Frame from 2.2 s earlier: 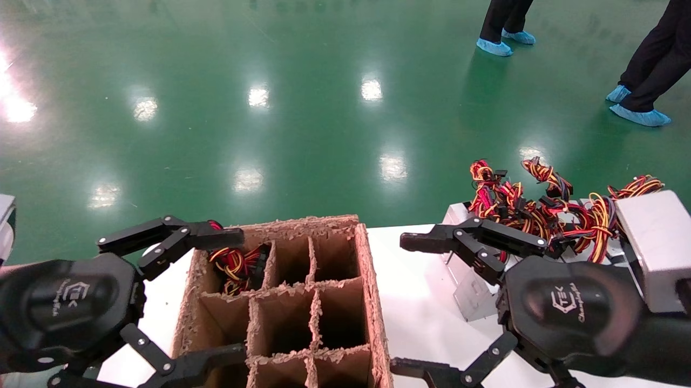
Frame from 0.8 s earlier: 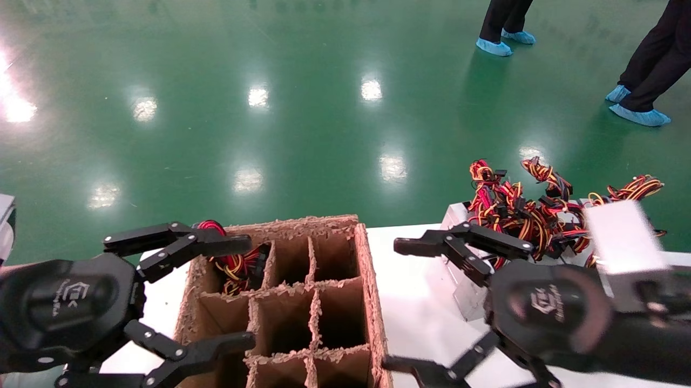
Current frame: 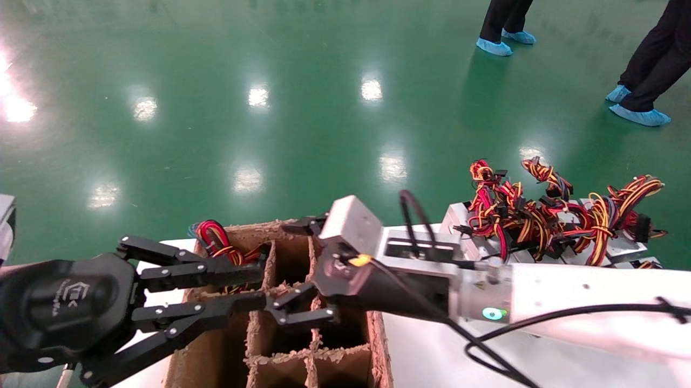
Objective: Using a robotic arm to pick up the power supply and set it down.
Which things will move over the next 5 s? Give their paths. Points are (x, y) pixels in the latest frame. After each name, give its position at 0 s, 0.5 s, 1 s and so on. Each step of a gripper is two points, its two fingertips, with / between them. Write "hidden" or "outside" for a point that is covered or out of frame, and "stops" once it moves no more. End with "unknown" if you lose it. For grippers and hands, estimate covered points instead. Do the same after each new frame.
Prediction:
grey power supply with coloured cables: (242, 282) (242, 282) (242, 282) (242, 282) (241, 282) (240, 281) (240, 277) (243, 259) (252, 186) (373, 72) (520, 117)
robot's left gripper: (263, 308)/(262, 274) (264, 294)/(264, 286) stops
robot's right gripper: (269, 289)/(296, 234) (221, 270)/(255, 226) (193, 257)/(231, 217) (181, 262)/(219, 223) (185, 255)/(215, 226) (197, 240)/(210, 228) (210, 223)/(214, 219) (220, 178)/(222, 176) (245, 53)/(248, 52) outside outside

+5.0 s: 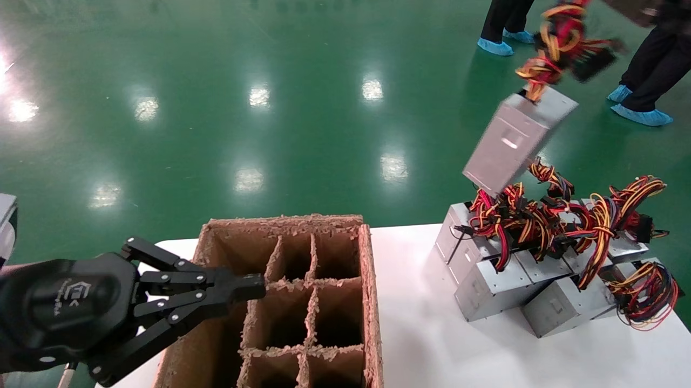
grey power supply with coloured cables: (530, 121) (591, 192) (602, 281) (573, 307) (538, 304) (538, 301) (542, 301) stops
robot's right gripper: outside (661, 74)/(664, 73) (668, 189)/(671, 188) (621, 229)/(624, 228) (573, 236)/(576, 235) (574, 236)/(576, 235) (580, 238)/(582, 237) (577, 237)/(580, 236) (580, 220)/(593, 217) (564, 198)/(592, 188) (505, 197)/(536, 173)

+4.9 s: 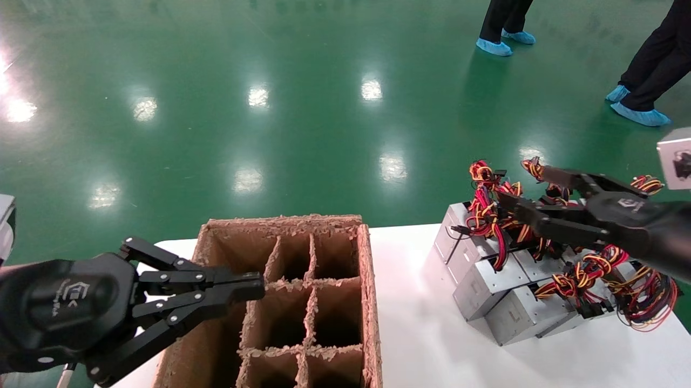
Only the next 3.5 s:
robot's left gripper: (264, 293)/(264, 287) (263, 303)/(263, 278) (257, 329)/(255, 258) (247, 348)/(246, 245) (243, 354)/(243, 242) stops
robot's right gripper: (516, 196)/(547, 175) (466, 213)/(492, 176) (431, 259)/(449, 199) (414, 337)/(420, 246) (412, 364)/(415, 264) (413, 357)/(416, 259) stops

